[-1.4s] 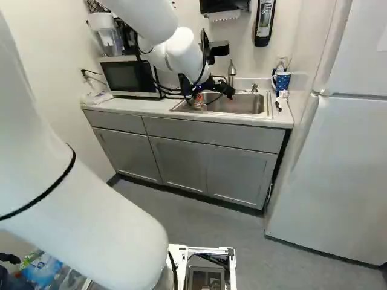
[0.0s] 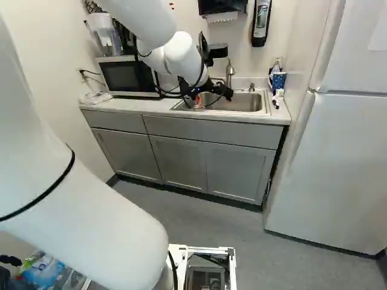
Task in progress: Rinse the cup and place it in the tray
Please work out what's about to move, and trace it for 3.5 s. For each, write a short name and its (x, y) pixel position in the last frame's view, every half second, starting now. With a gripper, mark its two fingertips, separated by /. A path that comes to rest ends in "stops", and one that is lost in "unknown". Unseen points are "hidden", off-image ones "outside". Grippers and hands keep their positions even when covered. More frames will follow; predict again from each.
black robot gripper: (186, 82)/(231, 92) (179, 90)/(225, 100) (172, 99)/(218, 108) (162, 113)/(209, 119) (154, 124)/(201, 129) (148, 132)/(195, 135) (147, 135)/(193, 138) (145, 138)/(192, 140)

